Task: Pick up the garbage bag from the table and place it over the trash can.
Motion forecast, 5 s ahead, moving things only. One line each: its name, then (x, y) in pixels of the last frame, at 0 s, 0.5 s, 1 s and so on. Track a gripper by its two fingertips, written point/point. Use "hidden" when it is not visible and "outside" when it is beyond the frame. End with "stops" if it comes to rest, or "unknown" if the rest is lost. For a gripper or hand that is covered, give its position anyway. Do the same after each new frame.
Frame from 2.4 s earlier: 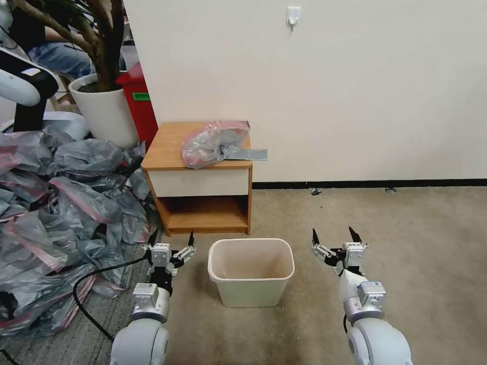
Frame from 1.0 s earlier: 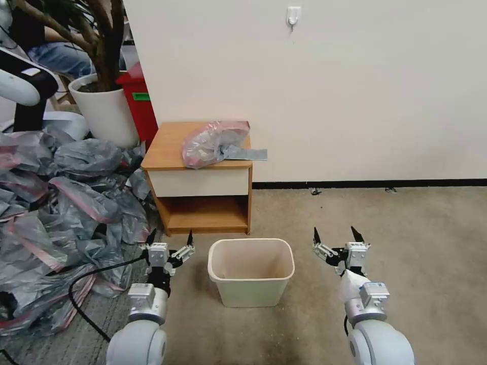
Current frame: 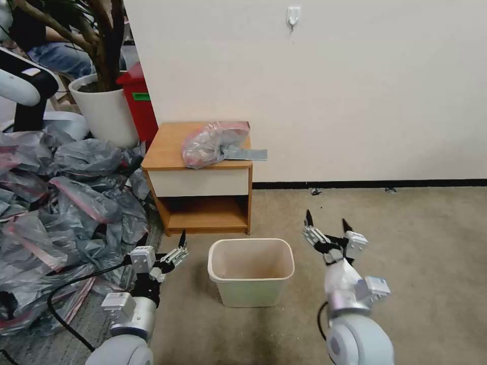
gray garbage bag with pink trim: (218, 144) (218, 144) (218, 144) (218, 144) (218, 144) (218, 144) (217, 144) (216, 145) (213, 153) (208, 182) (197, 262)
robot's left gripper: (148, 235)/(185, 232) (141, 239)/(178, 235) (132, 243)/(170, 237) (115, 248)/(155, 240) (109, 252)/(149, 244) (103, 257)/(144, 247) (101, 257)/(143, 247) (100, 259)/(141, 249) (102, 258)/(143, 248) (110, 253)/(150, 245) (115, 251)/(154, 243)
robot's right gripper: (344, 220)/(310, 212) (291, 207)/(279, 184) (271, 195)/(263, 170) (268, 173)/(259, 149) (261, 170)/(252, 146) (258, 163)/(249, 141) (257, 155)/(252, 143) (255, 151)/(254, 150) (251, 158)/(251, 158) (252, 183)/(252, 183) (245, 244)/(244, 244)

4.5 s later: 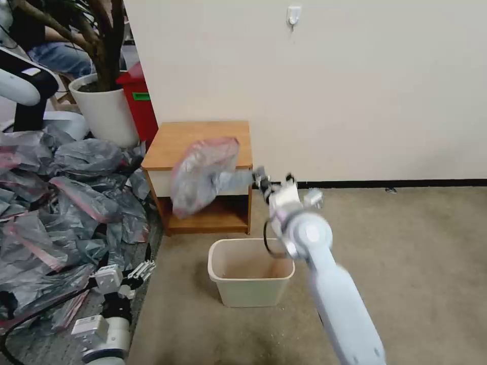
gray garbage bag with pink trim: (208, 176) (198, 256) (205, 256) (206, 257) (222, 259) (227, 259) stops
robot's left gripper: (110, 254)/(150, 245) (115, 252)/(154, 243) (119, 250)/(157, 243) (122, 251)/(160, 244) (129, 244)/(168, 239) (157, 224)/(192, 225) (222, 241)/(249, 242) (207, 256)/(239, 251) (194, 262)/(225, 256) (202, 257)/(232, 255) (207, 261)/(237, 262)
robot's right gripper: (252, 181)/(252, 181) (244, 243)/(244, 243) (251, 254)/(251, 253) (265, 259)/(252, 249) (292, 247)/(269, 230) (303, 237)/(280, 220) (309, 238)/(286, 220) (316, 244)/(293, 226) stops

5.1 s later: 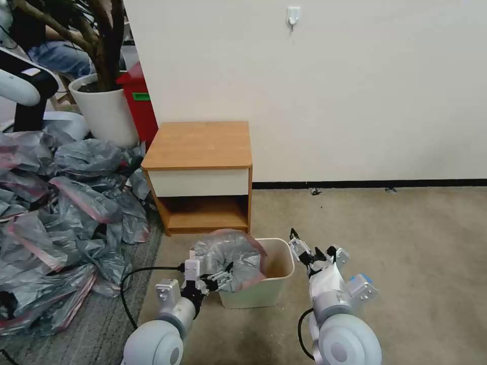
cream plastic trash can: (250, 273) (250, 273) (250, 273) (250, 273) (250, 273) (250, 273) (247, 270) stops
robot's left gripper: (202, 264)/(232, 264) (199, 268)/(228, 267) (204, 267)/(223, 264) (206, 265)/(220, 262) (206, 262)/(218, 260) (208, 267)/(218, 264) (212, 268)/(215, 267) (211, 264)/(212, 264) (206, 255)/(207, 255) (205, 258)/(206, 258) (207, 260)/(208, 260)
robot's right gripper: (316, 249)/(293, 230) (317, 250)/(294, 232) (317, 251)/(295, 233) (317, 252)/(295, 234) (319, 250)/(298, 233) (319, 251)/(299, 233) (319, 251)/(299, 233) (322, 243)/(300, 227) (280, 236)/(248, 248) (262, 246)/(235, 267) (263, 255)/(237, 272)

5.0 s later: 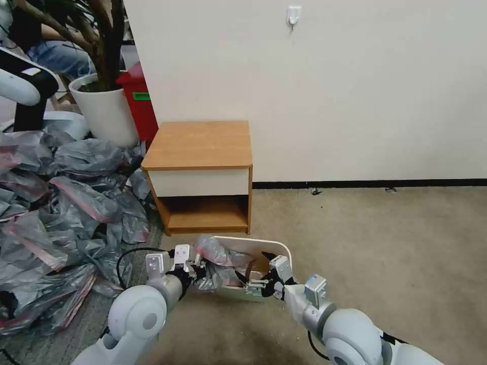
gray garbage bag with pink trim: (222, 263) (222, 266) (222, 266) (222, 267) (221, 267) (221, 268) (221, 268) (220, 268) (220, 268) (225, 267) (232, 266)
robot's right gripper: (263, 255)/(237, 272) (262, 262)/(236, 273) (257, 264)/(234, 272) (261, 265)/(237, 271) (260, 266)/(236, 270) (255, 268)/(231, 269) (250, 267)/(233, 267) (244, 266)/(241, 266) (243, 261)/(243, 261) (243, 253)/(243, 253) (253, 229)/(253, 229)

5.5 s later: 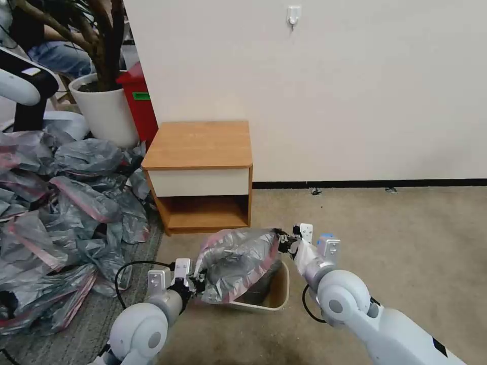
gray garbage bag with pink trim: (239, 265) (243, 265) (242, 262) (240, 262) (241, 263) (242, 263) (241, 261) (239, 250) (239, 242) (241, 242) (243, 244)
cream plastic trash can: (243, 278) (242, 275) (240, 268) (237, 268) (239, 267) (238, 267) (235, 264) (232, 253) (231, 244) (233, 243) (235, 245)
robot's left gripper: (205, 270)/(206, 270) (205, 267)/(206, 267) (204, 260)/(204, 260) (200, 261)/(201, 261) (202, 260)/(203, 260) (201, 258)/(202, 258) (198, 255)/(199, 255) (195, 246)/(195, 246) (195, 238)/(196, 238) (198, 238)/(198, 238) (200, 240)/(201, 240)
robot's right gripper: (277, 230)/(277, 230) (285, 239)/(284, 239) (291, 240)/(291, 240) (294, 238)/(294, 238) (299, 250)/(299, 250) (296, 256)/(296, 256) (298, 257)/(294, 257) (316, 236)/(296, 235) (292, 257)/(269, 238) (270, 257)/(251, 234) (268, 249)/(254, 233)

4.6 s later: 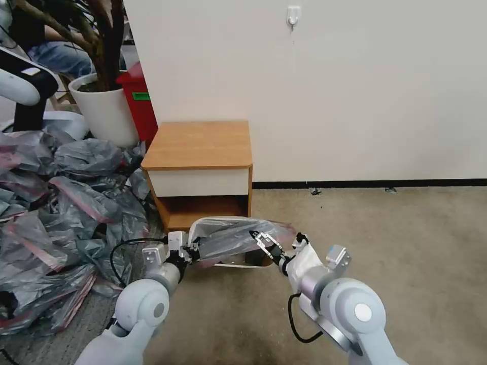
gray garbage bag with pink trim: (242, 242) (243, 244) (243, 246) (243, 246) (242, 239) (241, 237) (241, 238) (242, 238) (240, 238) (236, 234) (233, 231)
cream plastic trash can: (234, 243) (235, 246) (237, 249) (237, 246) (235, 239) (234, 236) (236, 236) (237, 235) (235, 235) (232, 232) (229, 229)
robot's left gripper: (198, 239)/(199, 238) (200, 241)/(201, 241) (201, 245)/(202, 245) (201, 244)/(202, 244) (199, 241)/(200, 241) (196, 236)/(197, 236) (199, 235)/(200, 235) (203, 242)/(203, 241) (201, 243)/(201, 242) (194, 233)/(195, 233) (194, 226)/(195, 226)
robot's right gripper: (270, 255)/(251, 233) (267, 249)/(255, 234) (262, 241)/(260, 238) (260, 239)/(260, 239) (265, 238)/(265, 238) (266, 244)/(266, 243) (270, 250)/(270, 250) (273, 254)/(273, 254) (278, 256)/(275, 254) (298, 270)/(279, 261) (317, 256)/(291, 250)

